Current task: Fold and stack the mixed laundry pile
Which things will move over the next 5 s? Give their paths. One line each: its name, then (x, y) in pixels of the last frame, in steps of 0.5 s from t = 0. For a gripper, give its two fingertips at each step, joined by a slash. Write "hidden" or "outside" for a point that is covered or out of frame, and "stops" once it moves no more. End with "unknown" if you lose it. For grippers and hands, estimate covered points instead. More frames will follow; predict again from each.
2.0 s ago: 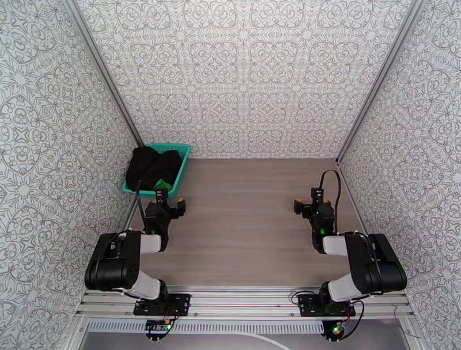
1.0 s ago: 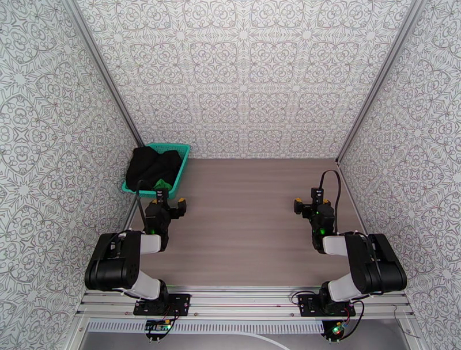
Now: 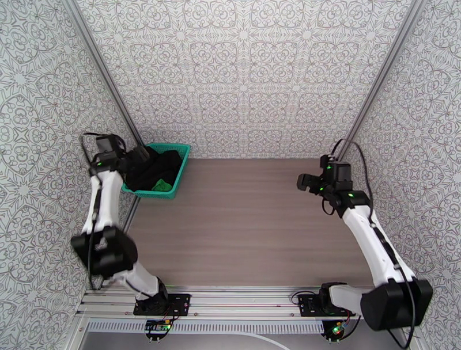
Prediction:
black garment: (153, 167) (153, 167) (153, 167) (153, 167) (153, 167) (153, 167) (156, 164) (160, 159) (187, 166) (197, 169) (201, 175)
left gripper: (130, 164)/(147, 153) (147, 186)/(165, 171) (146, 188)/(162, 173) (141, 187)/(157, 175) (146, 187)/(159, 174) (150, 185)/(157, 177) (157, 162)/(161, 160) (166, 125)/(169, 128) (186, 123)/(189, 127) (203, 129)/(205, 133) (204, 129)/(206, 133)
right gripper: (299, 183)/(321, 186) (291, 189)/(312, 192) (289, 190)/(311, 192) (287, 190)/(308, 193) (286, 191)/(307, 194) (284, 192)/(306, 194) (282, 192)/(303, 193) (280, 192)/(300, 193) (254, 207)/(271, 200) (233, 212)/(247, 199) (223, 202)/(235, 191)

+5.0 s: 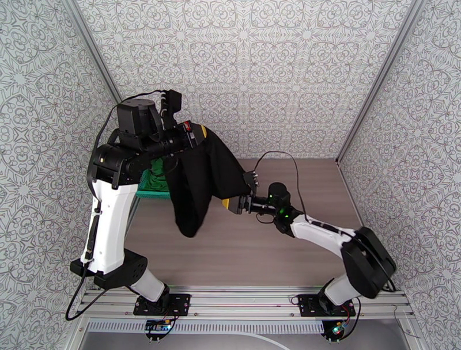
black garment: (201, 175) (197, 180) (210, 197) (241, 197) (261, 220) (261, 221) (261, 221) (262, 221) (260, 220) (250, 215) (249, 219)
left gripper: (204, 129)/(206, 133) (200, 137)/(202, 141) (198, 157)/(199, 161) (201, 172)/(207, 179) (216, 193)/(239, 213) (235, 193)/(255, 221) (242, 196)/(259, 221) (246, 201)/(257, 218) (249, 208)/(252, 211) (237, 195)/(239, 198) (238, 196)/(241, 199)
right gripper: (223, 202)/(235, 191) (228, 194)/(231, 191) (241, 180)/(243, 176) (256, 174)/(257, 170) (257, 187)/(258, 183) (257, 189)/(258, 185) (257, 189)/(258, 186) (257, 189)/(259, 186) (258, 190)/(260, 186) (262, 193)/(265, 188) (255, 202)/(266, 187)

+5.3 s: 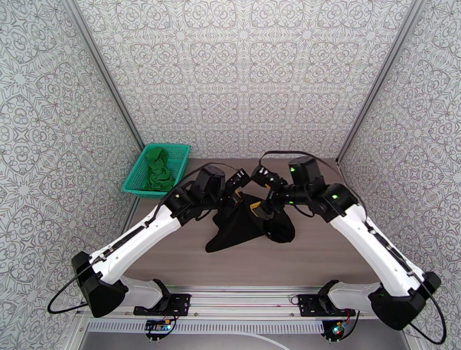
black garment: (249, 222) (249, 222) (249, 222) (250, 223) (252, 224) (253, 225) (253, 227) (254, 227) (255, 226) (244, 211) (236, 219)
left gripper: (239, 197)/(241, 200) (238, 197)/(240, 201) (238, 197)/(240, 201) (233, 202)/(239, 205) (227, 206)/(239, 209) (218, 210)/(234, 212) (210, 216)/(225, 218) (226, 224)/(235, 226) (233, 224)/(235, 227) (198, 185)/(200, 190) (179, 183)/(182, 188)
right gripper: (251, 207)/(267, 187) (252, 207)/(263, 190) (254, 209)/(263, 193) (261, 209)/(268, 198) (268, 210)/(273, 203) (275, 212)/(277, 208) (278, 217)/(280, 214) (279, 217)/(282, 215) (279, 217)/(282, 215) (282, 213)/(283, 210) (282, 199)/(284, 194)

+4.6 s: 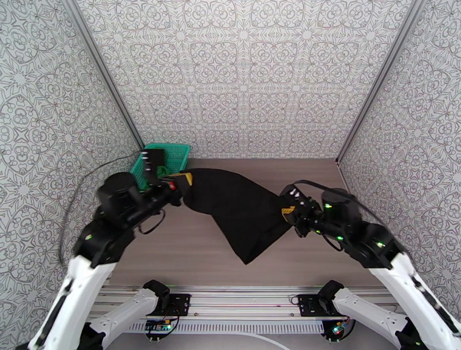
black garment: (241, 207) (239, 219) (253, 218) (253, 218) (253, 218) (257, 217) (262, 216) (265, 217) (264, 214) (264, 208) (269, 206)
left gripper: (189, 176)/(192, 181) (183, 184)/(188, 186) (202, 187)/(223, 179) (196, 197)/(212, 195) (200, 228)/(219, 220) (202, 228)/(222, 221) (207, 229)/(226, 223) (220, 226)/(231, 224) (232, 209)/(234, 212) (231, 195)/(238, 196) (229, 200)/(242, 198)
right gripper: (282, 212)/(284, 209) (281, 197)/(285, 194) (279, 190)/(290, 191) (281, 196)/(297, 197) (279, 225)/(293, 228) (287, 220)/(296, 222) (294, 218)/(299, 220) (297, 219)/(301, 221) (297, 218)/(301, 221) (296, 212)/(301, 214) (296, 206)/(301, 208)

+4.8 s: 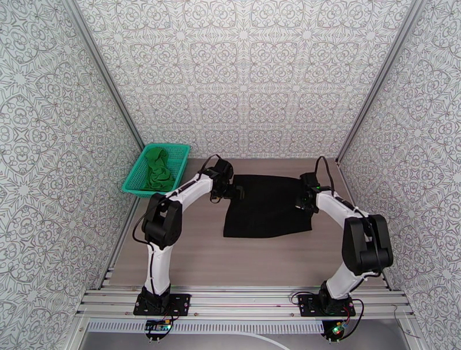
left gripper: (229, 197)/(243, 194) (229, 206)/(241, 203) (229, 215)/(239, 213) (238, 198)/(241, 197) (239, 188)/(243, 187) (231, 190)/(240, 189) (203, 185)/(215, 182) (215, 223)/(228, 218) (216, 226)/(230, 221) (205, 218)/(218, 213) (204, 219)/(216, 215)
right gripper: (296, 205)/(301, 207) (295, 207)/(300, 208) (294, 208)/(299, 210) (292, 208)/(301, 211) (288, 208)/(302, 211) (255, 209)/(272, 212) (236, 209)/(251, 212) (243, 197)/(256, 199) (246, 198)/(258, 201) (238, 204)/(251, 208) (236, 208)/(249, 210)

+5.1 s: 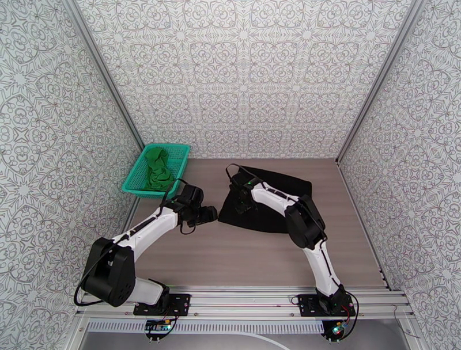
black garment: (267, 202) (267, 202) (268, 201) (268, 200) (268, 200) (268, 200) (268, 200) (264, 201) (251, 199) (247, 198) (245, 196)
left gripper: (204, 219)/(216, 215) (204, 219)/(217, 215) (211, 225)/(223, 220) (219, 226)/(231, 218) (219, 224)/(231, 213) (223, 219)/(230, 212) (225, 213)/(228, 211) (218, 208)/(220, 206) (204, 192)/(206, 190) (201, 194)/(203, 191) (198, 190)/(200, 188)
right gripper: (237, 210)/(249, 210) (240, 210)/(247, 209) (243, 207)/(248, 206) (243, 206)/(249, 204) (243, 207)/(248, 205) (243, 207)/(248, 205) (243, 207)/(250, 206) (247, 213)/(258, 216) (255, 233)/(266, 240) (247, 239)/(257, 245) (246, 233)/(258, 240)

